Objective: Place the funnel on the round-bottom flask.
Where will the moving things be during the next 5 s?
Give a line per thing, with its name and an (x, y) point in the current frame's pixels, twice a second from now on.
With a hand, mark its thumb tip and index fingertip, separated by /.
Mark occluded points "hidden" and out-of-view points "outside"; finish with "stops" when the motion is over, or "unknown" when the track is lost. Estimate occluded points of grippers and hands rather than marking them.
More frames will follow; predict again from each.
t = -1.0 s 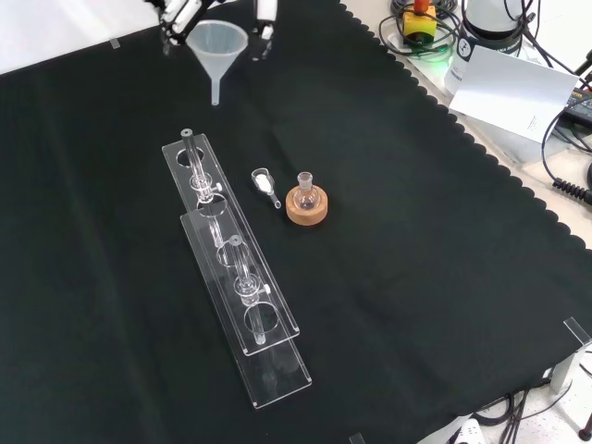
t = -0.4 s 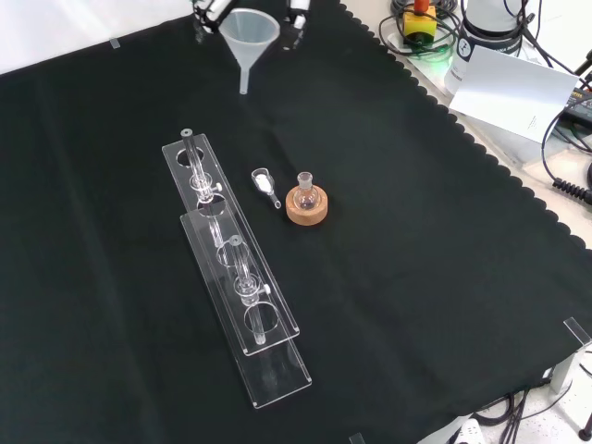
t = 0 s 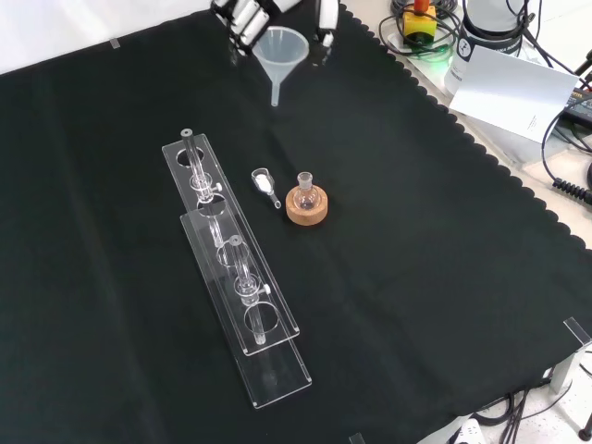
translucent plastic funnel: (279, 55) (291, 77) (301, 92) (303, 97) (311, 114) (312, 122) (312, 127) (312, 132) (309, 136) (309, 139) (308, 142)
white five-fingered robot hand: (316, 62)/(245, 55) (327, 84)/(257, 82) (336, 97)/(269, 99) (336, 103)/(270, 105) (343, 118)/(278, 124) (344, 125)/(280, 133) (344, 131)/(280, 139) (343, 136)/(280, 144) (341, 139)/(278, 148) (339, 142)/(277, 151) (339, 145)/(277, 154)

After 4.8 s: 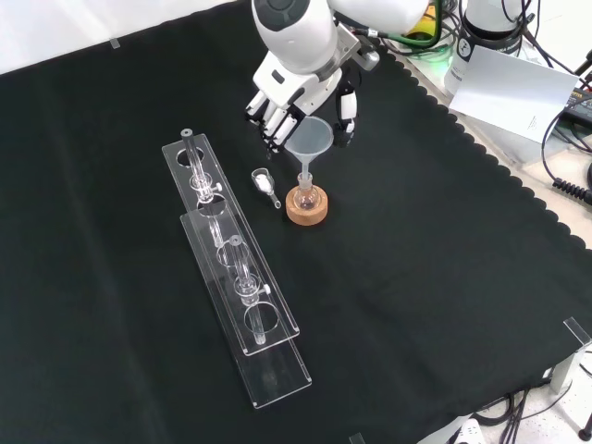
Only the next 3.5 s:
translucent plastic funnel: (308, 141) (308, 143) (309, 146) (308, 149) (307, 152) (307, 153) (305, 155) (303, 157)

